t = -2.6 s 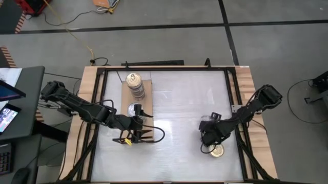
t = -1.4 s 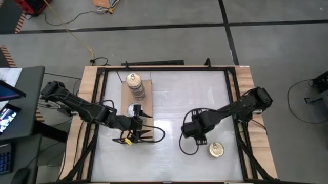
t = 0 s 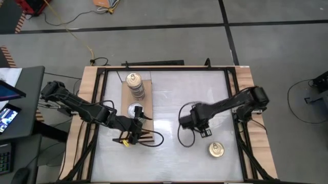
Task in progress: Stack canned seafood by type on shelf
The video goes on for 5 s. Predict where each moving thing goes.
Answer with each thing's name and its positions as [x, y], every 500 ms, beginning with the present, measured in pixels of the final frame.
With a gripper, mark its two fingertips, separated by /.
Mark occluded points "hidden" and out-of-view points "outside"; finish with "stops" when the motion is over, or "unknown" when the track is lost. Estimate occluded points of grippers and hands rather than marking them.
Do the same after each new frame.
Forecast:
silver can: [197, 109] [184, 113] [172, 116] [163, 118] [161, 119] [156, 123] [149, 119] [142, 115] [135, 111] stops
robot's left gripper: [152, 120]/[149, 132] [153, 118]/[150, 124] [156, 119]/[153, 119] [162, 124]/[159, 121] [162, 122]/[160, 121] [157, 125]/[156, 125] [137, 112]/[136, 114] [135, 110]/[135, 113] [136, 110]/[134, 114] [134, 109]/[133, 117] [135, 111]/[132, 119]
robot's right gripper: [204, 124]/[202, 119] [182, 109]/[181, 104] [174, 115]/[173, 112] [165, 117]/[164, 114] [163, 118]/[161, 115] [166, 114]/[162, 108] [170, 108]/[168, 100] stops

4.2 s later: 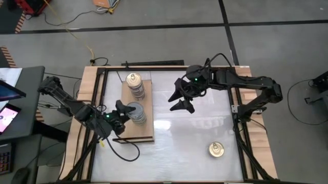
gold-lidded can: [216, 150] [216, 150] [216, 150] [216, 150] [216, 150] hidden [212, 140] [200, 110] [196, 98] [197, 99] [194, 105]
robot's left gripper: [136, 109]/[134, 115] [134, 109]/[132, 117] [136, 109]/[133, 118] [136, 113]/[134, 123] [140, 113]/[139, 126] [144, 119]/[144, 131] [144, 118]/[143, 130] [143, 118]/[142, 130] stops
robot's right gripper: [170, 110]/[169, 101] [170, 110]/[169, 101] [171, 110]/[169, 102] [175, 117]/[174, 109] [202, 143]/[205, 135] [215, 150]/[218, 141] [208, 135]/[211, 126] [197, 113]/[200, 104] [193, 107]/[194, 100] [197, 105]/[197, 103] [197, 111]/[197, 111]

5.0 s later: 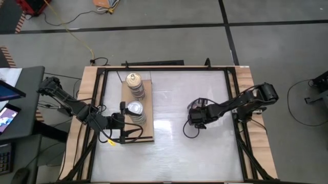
robot's left gripper: [142, 116]/[142, 128] [142, 118]/[142, 130] [142, 119]/[141, 131] [140, 118]/[140, 130] [136, 117]/[136, 128] stops
robot's right gripper: [197, 111]/[197, 111] [196, 121]/[196, 117] [186, 117]/[184, 106] [190, 114]/[186, 105] [197, 112]/[192, 104] [192, 109]/[192, 100] [193, 104]/[200, 98] [190, 107]/[200, 102] [190, 105]/[200, 102] [190, 108]/[199, 105] [191, 108]/[198, 105]

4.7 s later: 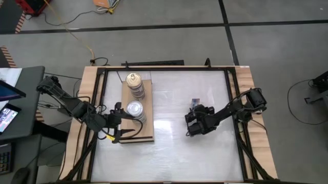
gold-lidded can: [196, 105] [190, 107] [184, 110] [172, 113] [167, 115] [167, 117] [167, 118] [158, 104] [140, 78] [135, 75] [134, 75]
robot's left gripper: [135, 118]/[135, 129] [135, 119]/[134, 130] [137, 116]/[136, 127] [146, 110]/[147, 121] [154, 109]/[155, 123] [166, 110]/[166, 123] [166, 111]/[166, 119] [157, 101]/[157, 108] [137, 72]/[139, 78] [134, 71]/[133, 76] [134, 72]/[132, 77]
robot's right gripper: [190, 108]/[199, 105] [191, 108]/[197, 106] [183, 112]/[188, 106] [169, 116]/[171, 108] [166, 119]/[168, 111] [166, 120]/[167, 112] [166, 121]/[168, 113] [169, 114]/[172, 103] [181, 97]/[188, 85] stops

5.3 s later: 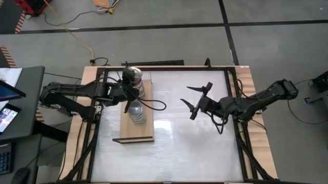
robot's left gripper: [134, 72]/[132, 77] [135, 74]/[133, 79] [134, 75]/[132, 81] [133, 74]/[131, 80] [133, 74]/[130, 82] [133, 74]/[131, 83] [131, 75]/[129, 85] [130, 74]/[129, 85] [132, 81]/[134, 95] [139, 113]/[134, 127] [147, 112]/[144, 127]
robot's right gripper: [181, 98]/[187, 86] [181, 99]/[187, 87] [181, 99]/[187, 87] [181, 100]/[187, 88] [181, 100]/[187, 88] [181, 101]/[187, 89] [181, 101]/[186, 89] [181, 101]/[186, 89] [186, 103]/[191, 91] [198, 99]/[202, 88] [198, 100]/[203, 88]

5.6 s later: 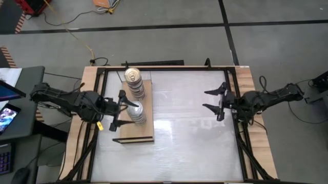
robot's left gripper: [139, 109]/[136, 123] [139, 100]/[136, 113] [136, 100]/[133, 113] [132, 104]/[129, 117] [126, 104]/[122, 117] [122, 105]/[118, 117] [122, 108]/[117, 120] [124, 111]/[119, 123] [126, 111]/[122, 122] [128, 108]/[126, 119] [129, 110]/[127, 121]
robot's right gripper: [202, 104]/[204, 92] [205, 99]/[208, 87] [207, 92]/[211, 81] [214, 91]/[217, 81] [220, 88]/[224, 78] [222, 89]/[226, 79] [230, 87]/[233, 78] stops

